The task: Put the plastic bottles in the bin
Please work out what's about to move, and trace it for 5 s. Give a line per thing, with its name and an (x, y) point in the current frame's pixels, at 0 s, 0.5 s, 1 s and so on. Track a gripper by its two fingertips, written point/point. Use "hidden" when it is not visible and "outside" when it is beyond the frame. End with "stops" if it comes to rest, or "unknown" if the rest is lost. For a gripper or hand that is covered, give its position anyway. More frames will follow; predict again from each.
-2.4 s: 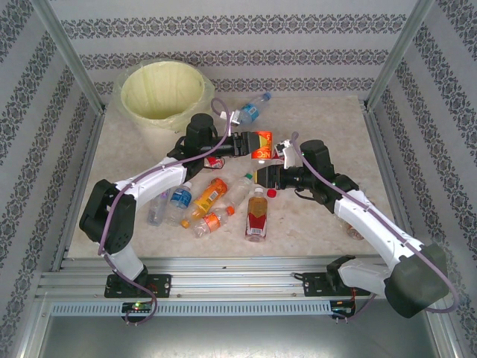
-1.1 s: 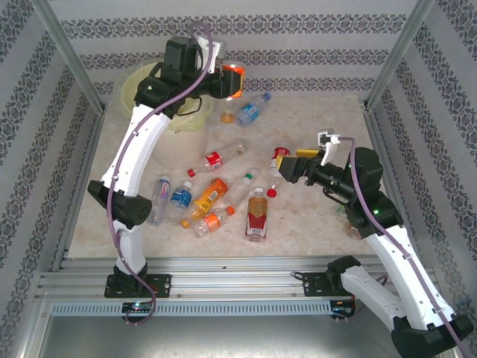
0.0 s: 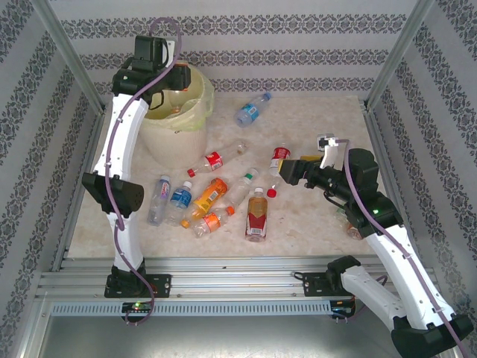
bottle with red and yellow label: (179, 86) (181, 92) (179, 107) hidden hidden hidden hidden hidden hidden hidden hidden
clear bottle with orange label and cap: (212, 222) (212, 222) (212, 222) (212, 222) (212, 222) (212, 222) (213, 222) (214, 223) (214, 225) (214, 225) (220, 214)
robot's left gripper: (170, 75)/(184, 76) (173, 86)/(187, 87) (173, 93)/(193, 94) (166, 87)/(192, 88) (171, 125)/(195, 129) (199, 182)/(219, 191) (212, 206)/(227, 218) (209, 214)/(224, 227) (202, 224)/(218, 237) (201, 226)/(217, 238) (203, 229)/(216, 237)
robot's right gripper: (280, 161)/(299, 159) (280, 166)/(300, 165) (280, 169)/(301, 170) (278, 175)/(298, 177) (266, 185)/(282, 184) (265, 191)/(281, 188) (267, 191)/(284, 188) stops

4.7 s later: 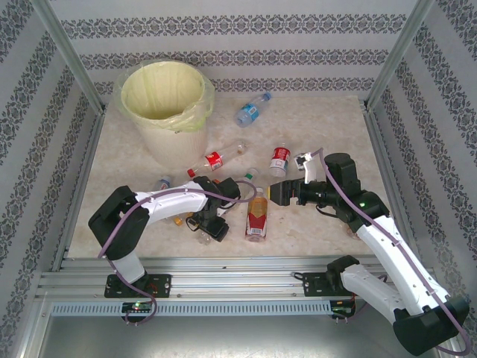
clear bottle with orange label and cap: (214, 225) (224, 208) (234, 191) (219, 150) (204, 114) (192, 97) (179, 83) (171, 86) (168, 109) hidden hidden
robot's left gripper: (202, 227)/(217, 237) (207, 226)/(219, 234) (222, 203)/(235, 210) (214, 158)/(227, 162) (204, 128)/(217, 131) (182, 97)/(197, 98) (166, 84)/(183, 83) (165, 101)/(181, 101) (157, 107)/(177, 108) (156, 104)/(181, 104) (157, 93)/(186, 95)
robot's right gripper: (267, 190)/(284, 187) (269, 187)/(285, 182) (272, 182)/(286, 175) (272, 175)/(288, 169) (272, 166)/(291, 162) (272, 165)/(291, 161) (271, 171)/(290, 163) (270, 176)/(288, 168) (269, 177)/(288, 170) (270, 176)/(289, 170) (271, 177)/(292, 174)

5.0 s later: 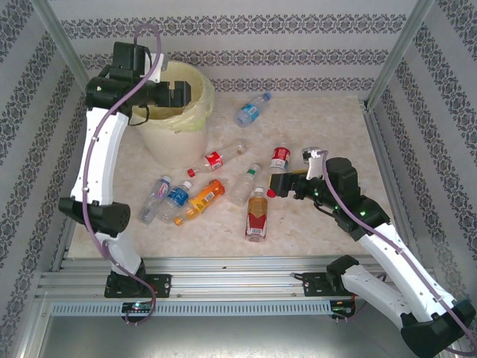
clear bottle with green neck band: (244, 186) (244, 186) (244, 186) (244, 186) (244, 186) (244, 186) (245, 182) (256, 164) (261, 126) (236, 92) (195, 75)
robot's left gripper: (157, 93)/(186, 94) (194, 136)/(219, 146) (223, 156)/(245, 165) (230, 171)/(250, 178) (233, 182)/(250, 189) (233, 188)/(248, 195) (234, 188)/(246, 195) (243, 175)/(255, 181) (257, 139)/(270, 145) (225, 107)/(239, 112) (186, 91)/(201, 93)
robot's right gripper: (271, 177)/(292, 174) (273, 180)/(295, 176) (274, 181)/(297, 177) (275, 183)/(297, 179) (275, 183)/(297, 179) (274, 184)/(297, 180) (274, 184)/(296, 180) (276, 185)/(298, 179) (280, 180)/(301, 174) stops

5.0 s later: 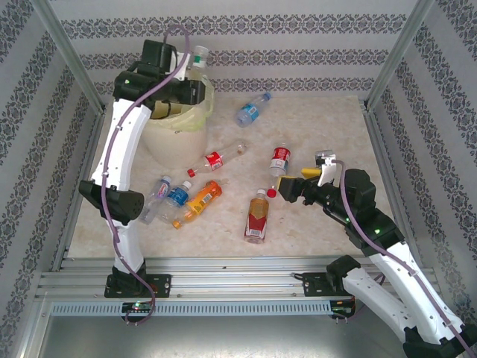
clear bottle with green neck band: (195, 75) (174, 72) (177, 89) hidden hidden hidden hidden hidden hidden hidden hidden
robot's left gripper: (186, 91)/(201, 93) (164, 87)/(180, 88) (167, 103)/(183, 104) (164, 103)/(187, 104) (155, 106)/(181, 107) (156, 158)/(180, 159) (165, 190)/(187, 190) (162, 198)/(185, 199) (162, 202)/(185, 204) (170, 208)/(190, 209) (167, 215)/(188, 216)

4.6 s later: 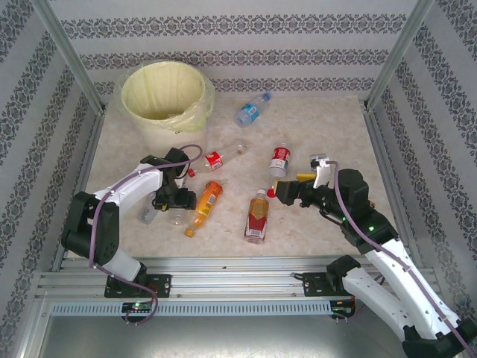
blue-label bottle with white cap: (180, 202) (180, 202) (181, 201) (194, 181) (208, 162) (216, 119) (201, 83) (181, 78) (174, 86) hidden hidden
robot's left gripper: (169, 208)/(190, 209) (167, 217)/(188, 217) (171, 217)/(188, 216) (178, 204)/(193, 204) (200, 183)/(212, 185) (211, 141)/(223, 144) (195, 95)/(211, 98) (167, 92)/(184, 95) (155, 105)/(173, 108) (148, 105)/(175, 109) (159, 89)/(189, 94)
robot's right gripper: (276, 182)/(296, 177) (275, 183)/(296, 178) (275, 183)/(296, 178) (275, 183)/(295, 178) (270, 184)/(286, 176) (280, 174)/(295, 160) (290, 168)/(308, 154) (289, 167)/(308, 155) (288, 168)/(307, 157) (287, 169)/(307, 160) (291, 171)/(315, 168)

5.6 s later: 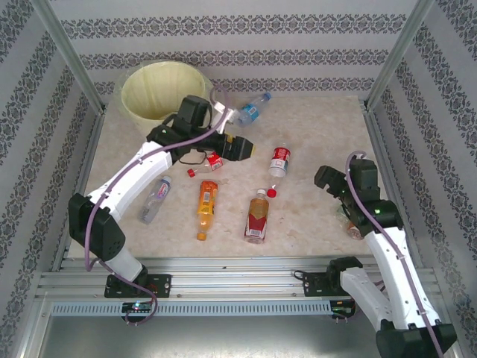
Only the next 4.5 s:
bottle with light green label: (350, 204) (350, 204) (350, 204) (350, 202) (347, 204) (347, 204) (347, 204) (344, 202) stops
robot's left gripper: (236, 141)/(253, 149) (255, 156)/(269, 166) (258, 163)/(271, 171) stops
robot's right gripper: (323, 173)/(349, 186) (339, 177)/(363, 192) (340, 180)/(361, 194) (342, 178)/(363, 192) (345, 178)/(366, 194) (343, 186)/(364, 200) (340, 187)/(361, 202) (338, 187)/(354, 198) (326, 166)/(342, 177) (327, 183)/(350, 194)

